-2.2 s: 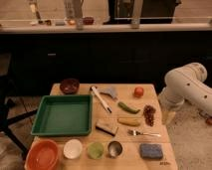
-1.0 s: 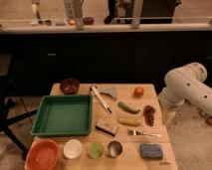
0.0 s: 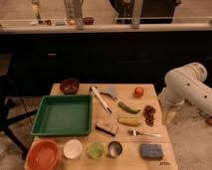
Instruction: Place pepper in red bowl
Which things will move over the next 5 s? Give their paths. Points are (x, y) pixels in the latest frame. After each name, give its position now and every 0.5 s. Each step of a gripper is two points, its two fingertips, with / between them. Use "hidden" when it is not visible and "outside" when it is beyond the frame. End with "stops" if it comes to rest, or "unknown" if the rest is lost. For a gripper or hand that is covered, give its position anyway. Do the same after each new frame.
robot's right gripper: (164, 124)/(158, 100) (162, 123)/(157, 99) (149, 121)/(147, 98) (142, 122)/(142, 100) (142, 122)/(142, 101) (142, 121)/(143, 100) (137, 118)/(141, 98) (133, 117)/(138, 99) (129, 114)/(136, 97) (128, 112)/(134, 100) (129, 112)/(134, 102)

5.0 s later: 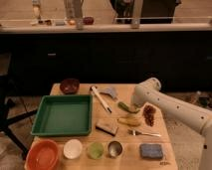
green pepper: (128, 108) (128, 108) (129, 107) (129, 107) (127, 104) (117, 105) (107, 108) (100, 110) (100, 110) (90, 112) (72, 119)
robot's right gripper: (129, 112)/(134, 102) (130, 114)/(135, 104) (133, 111)/(133, 110) (133, 111)/(133, 110) (132, 108)/(132, 107) (127, 107)/(127, 106) (117, 108)/(116, 107) (110, 112)/(109, 111) (110, 112)/(109, 111) (102, 111)/(102, 110) (82, 114)/(81, 113)

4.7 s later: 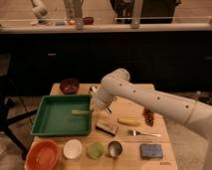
green pepper: (83, 112) (65, 123) (63, 128) (62, 130) (56, 132) (46, 137) (40, 143) (38, 150) (38, 155) stops
robot's right gripper: (93, 111)/(92, 110) (77, 117)/(76, 117) (72, 122)/(70, 121) (72, 122)/(70, 121) (66, 122)/(65, 122) (49, 126)/(47, 125) (47, 131)/(45, 131) (45, 138)/(43, 138) (44, 143)/(42, 144) (48, 144)/(37, 144) (56, 142)/(29, 144)

